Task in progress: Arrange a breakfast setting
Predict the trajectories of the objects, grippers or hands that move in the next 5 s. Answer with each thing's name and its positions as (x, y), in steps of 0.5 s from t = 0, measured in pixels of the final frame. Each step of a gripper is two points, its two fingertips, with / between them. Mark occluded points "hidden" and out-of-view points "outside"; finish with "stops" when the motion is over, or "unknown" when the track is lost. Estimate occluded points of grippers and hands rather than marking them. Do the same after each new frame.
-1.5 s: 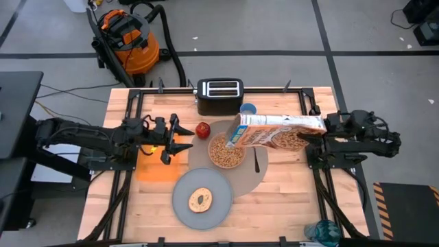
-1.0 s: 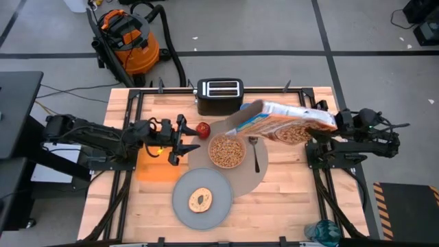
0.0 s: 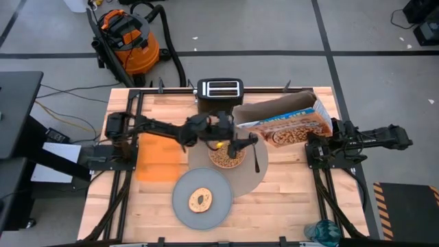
orange cereal box: (287, 121) (266, 107) (245, 93) (224, 78) (170, 70) (161, 76) (152, 82) (143, 88) (143, 86) (143, 89) (147, 89)
robot's left gripper: (257, 123)/(256, 139) (264, 118)/(264, 130) (256, 112)/(256, 112) (214, 86)/(214, 86) (165, 82)/(166, 82) (153, 93)/(153, 94) (156, 102)/(157, 102) (145, 106)/(145, 106) (143, 106)/(149, 106) (141, 97)/(154, 98) (137, 85)/(151, 86)
robot's right gripper: (307, 132)/(303, 120) (301, 132)/(298, 120) (290, 134)/(289, 115) (277, 133)/(279, 114) (277, 133)/(279, 114) (277, 133)/(279, 114) (277, 132)/(279, 114) (276, 133)/(278, 115) stops

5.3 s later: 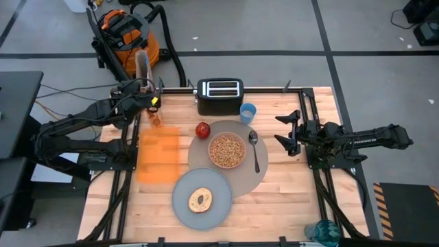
robot's left gripper: (137, 86)/(151, 87) (138, 88)/(153, 90) (136, 84)/(151, 85) (132, 69)/(148, 72) (186, 111)/(189, 121) (195, 146)/(195, 154) (196, 147)/(196, 156) (196, 147)/(196, 156) (191, 138)/(192, 145) (177, 140)/(177, 147) (171, 142)/(170, 149)
robot's right gripper: (274, 135)/(275, 117) (273, 135)/(274, 117) (273, 135)/(274, 118) (273, 135)/(274, 118) (275, 140)/(274, 123) (274, 138)/(273, 126) (274, 136)/(274, 124) (272, 137)/(272, 128) (273, 140)/(272, 137) stops

